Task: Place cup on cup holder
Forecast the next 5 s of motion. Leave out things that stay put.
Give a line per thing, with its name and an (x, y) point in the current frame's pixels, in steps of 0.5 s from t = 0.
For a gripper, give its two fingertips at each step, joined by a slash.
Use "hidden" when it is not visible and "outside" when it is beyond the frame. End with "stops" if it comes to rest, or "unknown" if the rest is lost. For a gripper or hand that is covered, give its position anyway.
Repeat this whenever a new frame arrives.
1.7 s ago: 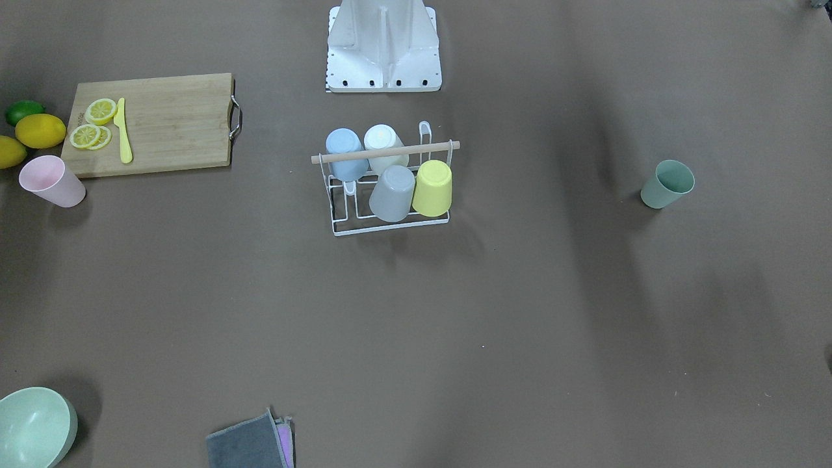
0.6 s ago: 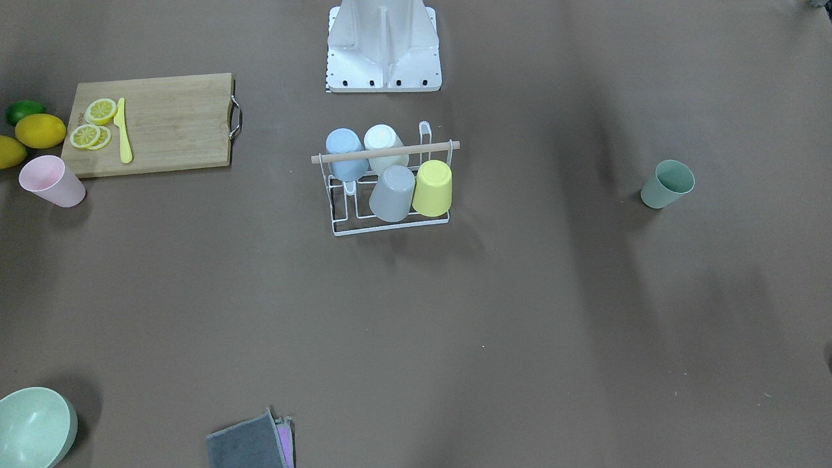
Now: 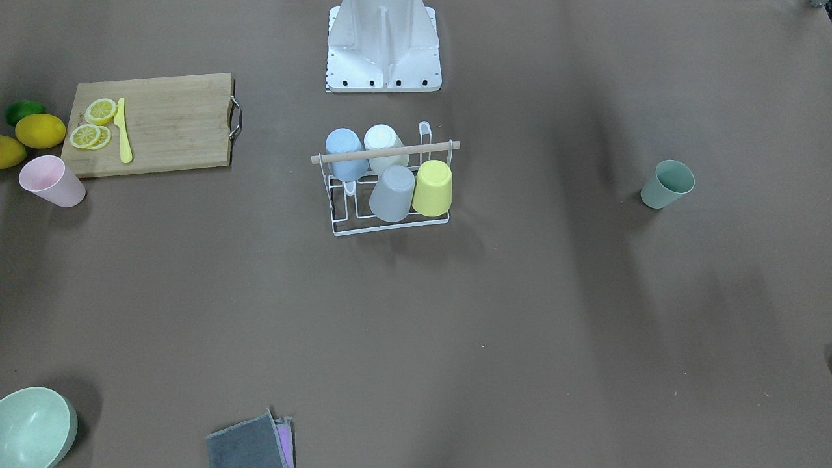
robot's left gripper: outside outside outside outside outside/(797, 216) (790, 229)/(737, 226) (739, 224)/(691, 221) (716, 219)/(671, 216) (683, 201)/(640, 198) (678, 194)/(637, 193) (681, 190)/(641, 188)
robot's right gripper: outside outside outside outside (32, 242)/outside (54, 225)/(2, 220) (65, 210)/(14, 211) (71, 192)/(22, 196) (72, 185)/(24, 190) (76, 184)/(29, 188) (81, 188)/(35, 191)

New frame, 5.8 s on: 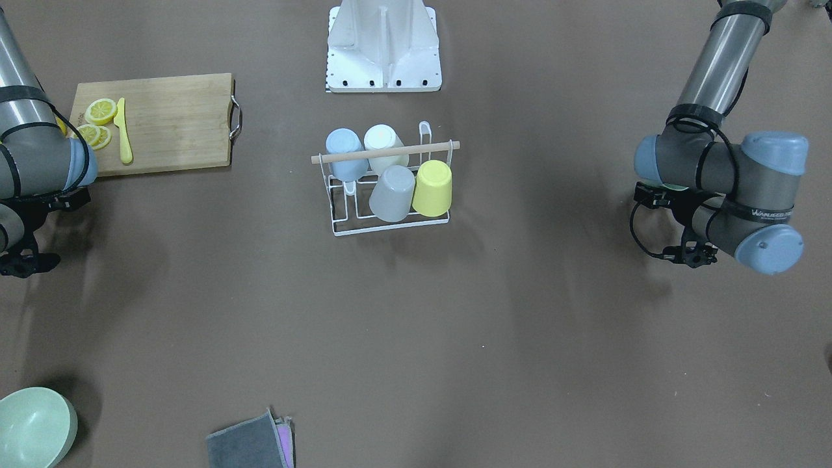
pink cup: hidden hidden hidden hidden hidden (40, 195) (43, 201) (52, 208) (69, 216) (82, 218) (90, 213)
green cup: hidden hidden hidden hidden hidden hidden hidden hidden hidden (743, 158) (772, 163)
robot's left gripper: (676, 188)/(637, 186) (675, 188)/(637, 185) (674, 186)/(636, 184) (671, 183)/(633, 181) (670, 179)/(632, 176) (667, 176)/(633, 174) (664, 170)/(636, 170) (670, 162)/(641, 162) (713, 160)/(679, 156) (750, 169)/(711, 159) (784, 174)/(742, 164)
robot's right gripper: (86, 182)/(40, 185) (86, 180)/(41, 183) (85, 179)/(47, 182) (85, 178)/(51, 181) (78, 183)/(44, 186) (69, 191)/(35, 195) (69, 197)/(38, 202) (78, 205)/(51, 212) (96, 213)/(73, 223) (108, 215)/(90, 229) (113, 207)/(104, 225)

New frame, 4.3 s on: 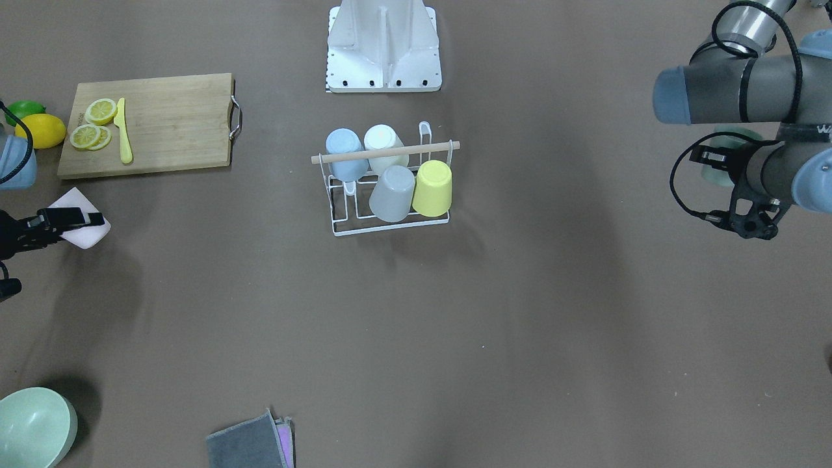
pink cup: (78, 220) (87, 215) (91, 209) (85, 200) (80, 191) (85, 183) (97, 176) (103, 169) (110, 164) (125, 166) (160, 174)
green cup: (731, 156) (760, 161) (782, 165) (793, 170) (803, 175) (810, 178) (813, 179) (814, 179) (814, 174) (809, 160) (782, 161)
robot's left gripper: (736, 163)/(699, 154) (769, 172)/(728, 162) (796, 177)/(753, 167) (805, 181)/(760, 172) (815, 183)/(770, 174) (825, 187)/(780, 179) (827, 188)/(783, 179) (825, 193)/(780, 183) (825, 189)/(780, 177) (825, 169)/(782, 160) (805, 166)/(766, 157)
robot's right gripper: (103, 214)/(84, 227) (113, 212)/(100, 228) (106, 200)/(104, 220) (90, 184)/(101, 210) (78, 171)/(100, 205) (90, 164)/(111, 201) (105, 151)/(127, 191) (108, 135)/(130, 179) (116, 128)/(138, 176) (131, 128)/(149, 174) (165, 132)/(179, 171)

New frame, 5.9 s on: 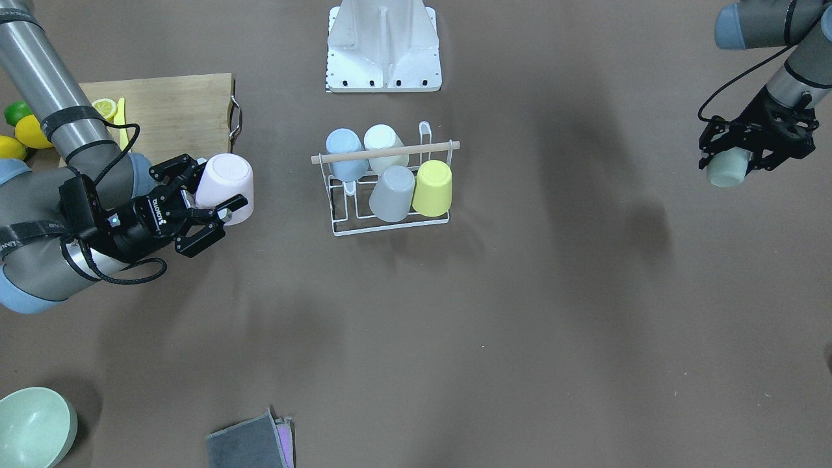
pink cup: (225, 189) (261, 186) (297, 183) (328, 173) (344, 166) (348, 171) (350, 182) (351, 194) stops
green cup: (732, 162) (718, 168) (706, 173) (706, 173) (706, 173) (703, 173) (699, 173) (695, 173) (676, 166) (644, 154) (613, 129)
robot's left gripper: (734, 179)/(701, 168) (714, 186)/(682, 175) (706, 188)/(675, 176) (705, 187)/(674, 175) (705, 188)/(674, 176) (705, 188)/(674, 176) (702, 188)/(671, 177) (700, 189)/(669, 176) (667, 191)/(638, 174) (633, 184)/(604, 159) (612, 155)/(587, 121)
robot's right gripper: (230, 155)/(245, 190) (261, 162)/(276, 197) (300, 150)/(318, 183) (334, 142)/(354, 172) (347, 136)/(368, 165) (350, 135)/(371, 163) (343, 133)/(370, 170) (337, 138)/(364, 178) (314, 144)/(340, 190) (283, 148)/(310, 200) (244, 163)/(272, 220)

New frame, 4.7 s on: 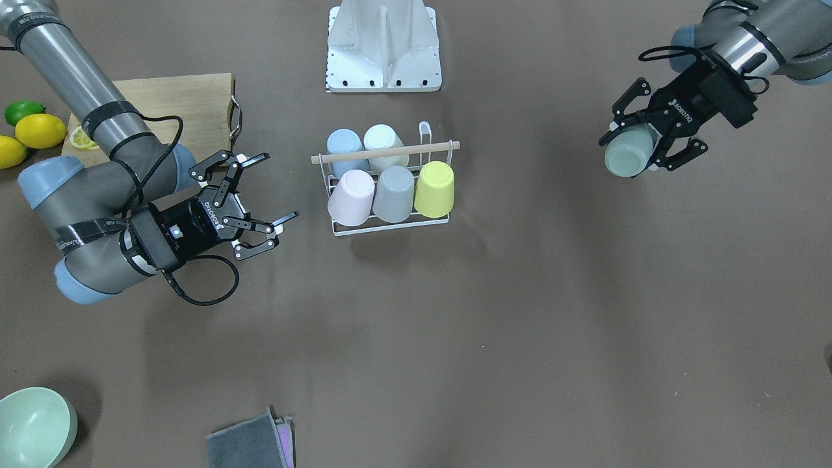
green cup: (632, 149) (601, 117) (547, 99) (489, 82) (453, 73) (449, 74) (443, 78) (433, 85) (427, 95) (423, 107) (422, 113)
robot's left gripper: (626, 175)/(599, 147) (593, 147)/(568, 109) (541, 136)/(513, 97) (469, 107)/(439, 78) (452, 87)/(422, 63) (451, 90)/(421, 68) (446, 92)/(417, 70) (435, 102)/(406, 80) (429, 113)/(400, 93) (427, 124)/(398, 104) (426, 130)/(397, 111)
robot's right gripper: (270, 152)/(297, 206) (223, 169)/(252, 226) (159, 174)/(194, 223) (135, 193)/(155, 224) (157, 201)/(153, 218) (156, 189)/(134, 199) (122, 189)/(82, 194) (72, 201)/(19, 210) (38, 224)/outside (24, 229)/outside (8, 205)/outside

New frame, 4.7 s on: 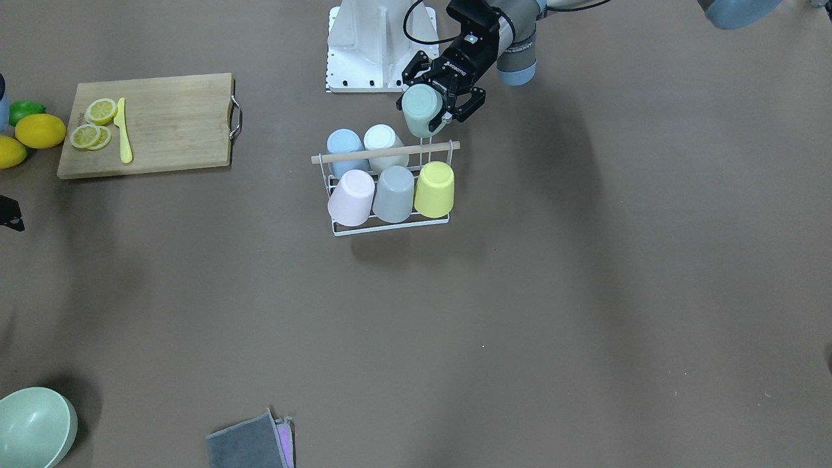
green cup: (422, 110) (422, 114) (422, 122) (423, 133) stops
robot's left gripper: (427, 127)/(398, 108) (426, 131)/(397, 112) (426, 132)/(397, 113) (437, 133)/(399, 107) (444, 115)/(399, 86) (486, 192)/(433, 163) (591, 296)/(530, 269) (722, 297)/(656, 285) (773, 246)/(712, 245) (831, 179)/(784, 189) outside/(811, 153)
robot's right gripper: (20, 220)/outside outside outside outside outside outside outside outside stops

